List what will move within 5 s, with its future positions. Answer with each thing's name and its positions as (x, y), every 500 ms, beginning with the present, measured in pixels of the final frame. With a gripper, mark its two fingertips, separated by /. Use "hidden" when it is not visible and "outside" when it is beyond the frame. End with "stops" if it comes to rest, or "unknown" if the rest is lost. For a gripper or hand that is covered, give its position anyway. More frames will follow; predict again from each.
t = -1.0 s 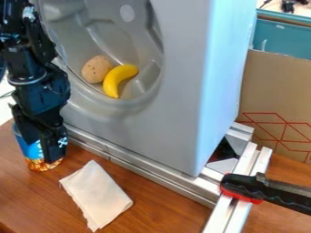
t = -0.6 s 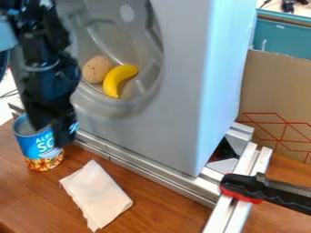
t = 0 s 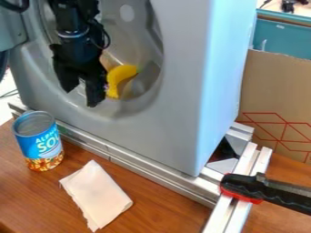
tan speckled potato: (97, 69) (97, 69) (98, 69) (95, 69) (90, 67) (79, 84) (64, 113) (29, 154) (27, 177) (35, 186) (38, 188)
yellow banana: (117, 78) (117, 78) (119, 78) (121, 78) stops
black robot gripper: (68, 91)/(93, 106) (74, 76)/(99, 90) (74, 71)/(99, 85) (73, 72)/(94, 84) (70, 77)/(85, 85) (57, 96)/(70, 102) (35, 126)/(50, 130) (0, 168)/(11, 173) (2, 189)/(10, 195) (7, 199)/(18, 206) (6, 199)/(19, 208)

